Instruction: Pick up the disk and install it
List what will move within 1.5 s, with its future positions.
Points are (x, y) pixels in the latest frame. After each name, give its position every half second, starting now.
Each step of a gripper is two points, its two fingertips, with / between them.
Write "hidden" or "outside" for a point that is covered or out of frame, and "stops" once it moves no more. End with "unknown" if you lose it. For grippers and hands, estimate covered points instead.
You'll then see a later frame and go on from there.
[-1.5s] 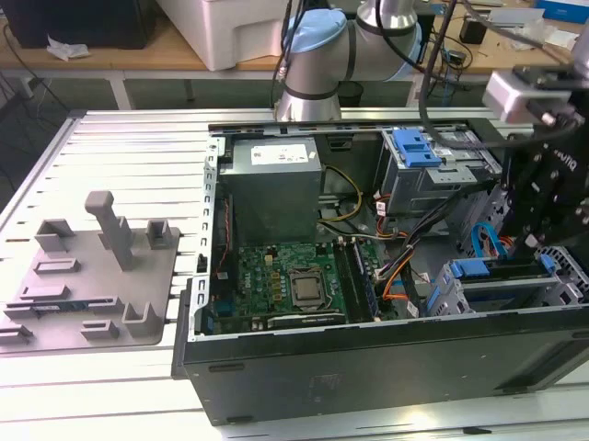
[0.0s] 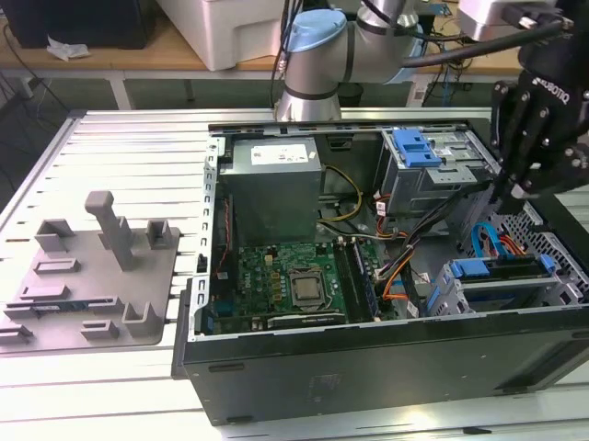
gripper: (499, 200)/(511, 218) (484, 209)/(484, 209) (478, 209)/(478, 209) (478, 209)/(478, 209)

